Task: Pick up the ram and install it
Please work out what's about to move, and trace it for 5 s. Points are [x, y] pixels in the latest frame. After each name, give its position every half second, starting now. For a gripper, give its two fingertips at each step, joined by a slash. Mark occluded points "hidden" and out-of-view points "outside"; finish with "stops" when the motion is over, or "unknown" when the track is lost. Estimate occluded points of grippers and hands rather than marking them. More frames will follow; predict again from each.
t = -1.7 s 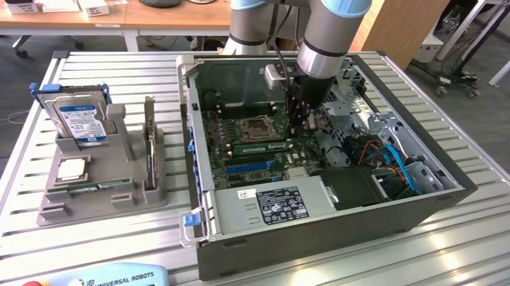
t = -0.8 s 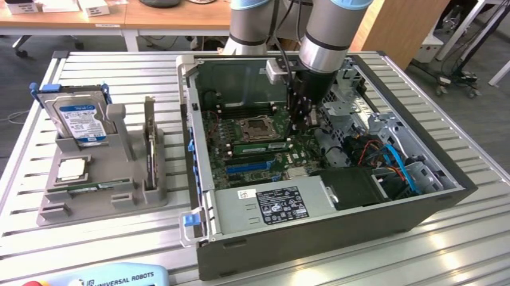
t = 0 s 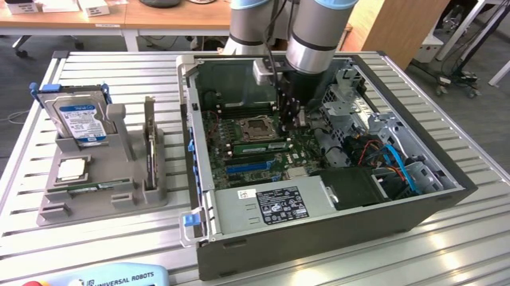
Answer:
black robot gripper: [284, 132]/[284, 129] [276, 134]/[275, 131] [268, 136]/[267, 133] [260, 138]/[259, 135] [252, 140]/[251, 137] stops

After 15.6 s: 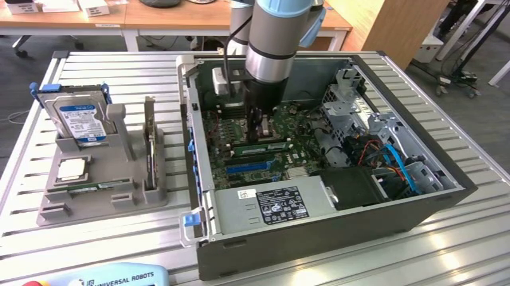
black robot gripper: [253, 143]/[253, 140] [257, 140]/[257, 137] [261, 137]/[261, 134] [265, 135]/[265, 131] [268, 133]/[268, 130] [269, 133]/[269, 130] stops

